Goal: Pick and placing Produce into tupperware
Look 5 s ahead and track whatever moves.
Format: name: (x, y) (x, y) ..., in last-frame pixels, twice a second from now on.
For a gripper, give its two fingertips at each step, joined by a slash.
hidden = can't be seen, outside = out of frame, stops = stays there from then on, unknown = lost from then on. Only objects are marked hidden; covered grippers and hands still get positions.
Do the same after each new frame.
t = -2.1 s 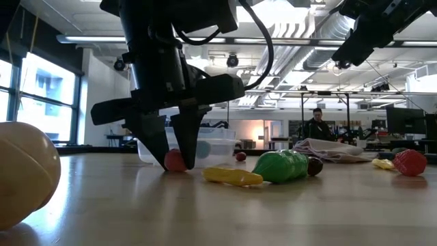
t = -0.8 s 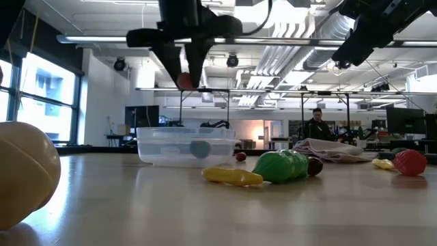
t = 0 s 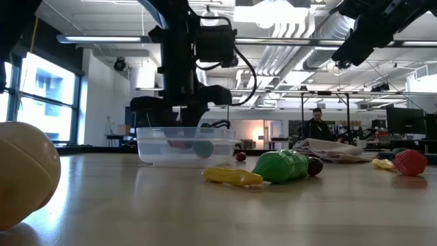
small red toy fruit: (178, 141) (179, 150) stops
tan toy potato: (10, 176) (10, 176) (10, 176) (10, 176) (10, 176) (10, 176) (10, 176) (10, 176) (10, 176) (10, 176) (3, 160)
green and red toy fruit: (203, 148) (218, 150) stops
robot's left gripper: (175, 147)/(187, 146) (172, 147)/(188, 147) (178, 123)/(191, 120) (136, 83)/(143, 76) (96, 23)/(88, 8) (58, 77)/(51, 70) (67, 61)/(59, 52) (75, 74)/(69, 67) (72, 90)/(63, 77) (79, 95)/(33, 49) (48, 163)/outside

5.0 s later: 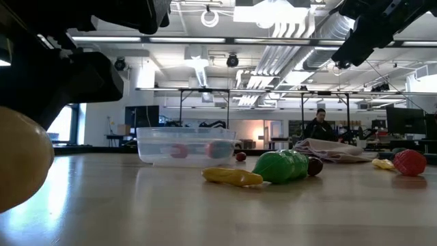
tan toy potato: (3, 160) (14, 164) (29, 172) (45, 169) (56, 169) (46, 171) (41, 171) (47, 171) (54, 164) (97, 130) (140, 96)
robot's left gripper: (48, 163)/outside (60, 163)/(10, 149) (63, 164)/(8, 150) (81, 164)/(17, 146) (110, 162)/(46, 152) (128, 164)/(45, 154) (125, 185)/(19, 185) (135, 184)/(31, 186) (135, 183)/(42, 187) (121, 184)/(44, 184) (153, 152)/(96, 151)

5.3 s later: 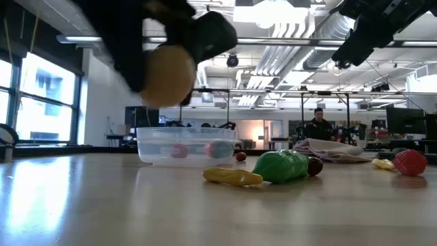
tan toy potato: (166, 76) (206, 72) (206, 104) (196, 138) (193, 147) stops
robot's left gripper: (194, 102)/(164, 91) (208, 86)/(200, 76) (206, 119)/(201, 112) (200, 150)/(194, 144) (195, 154)/(189, 149) (194, 153)/(183, 144) (199, 122)/(190, 111) (201, 52)/(197, 35) (166, 46)/(161, 30) (141, 47)/(131, 28) (127, 51)/(118, 39)

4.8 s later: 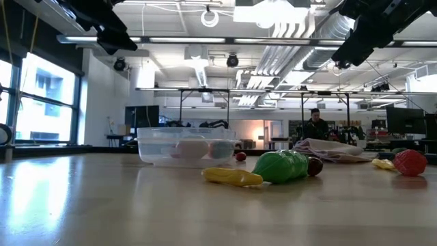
robot's left gripper: (135, 49)/(127, 33) (111, 36)/(102, 26) (111, 40)/(102, 32) (112, 50)/(105, 42) stops
robot's right gripper: (333, 59)/(333, 59) (333, 59)/(333, 59) (333, 59)/(333, 59) (332, 58)/(332, 58) (307, 33)/(307, 33) (299, 27)/(299, 27) (266, 80)/(266, 80) (248, 116)/(250, 119) (237, 145)/(245, 147) (233, 146)/(242, 147) (236, 155)/(245, 156)

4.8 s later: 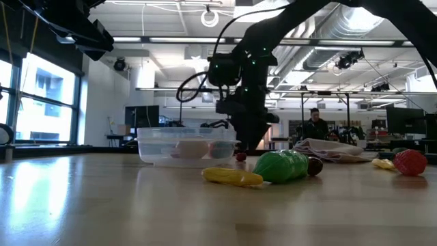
robot's right gripper: (240, 154)/(249, 155) (234, 154)/(242, 155) (234, 154)/(243, 155) (234, 159)/(241, 159) (233, 163)/(241, 163) (233, 163)/(240, 163) (233, 163)/(239, 163) (234, 163)/(237, 163) (234, 151)/(237, 151) (228, 113)/(230, 113) (181, 86)/(182, 88)

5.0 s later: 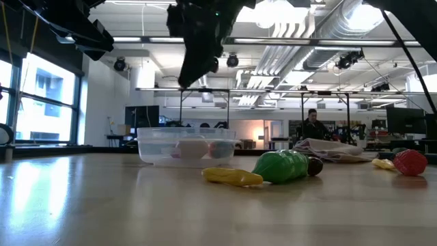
robot's right gripper: (181, 86)/(182, 88) (188, 125)/(189, 127) (190, 137)/(191, 138) (192, 139)/(193, 140) (191, 145)/(192, 145) (192, 145)/(193, 146) (192, 144)/(194, 145) (214, 108)/(216, 110) (262, 100)/(265, 101) (272, 113)/(281, 120) (277, 150)/(287, 153)

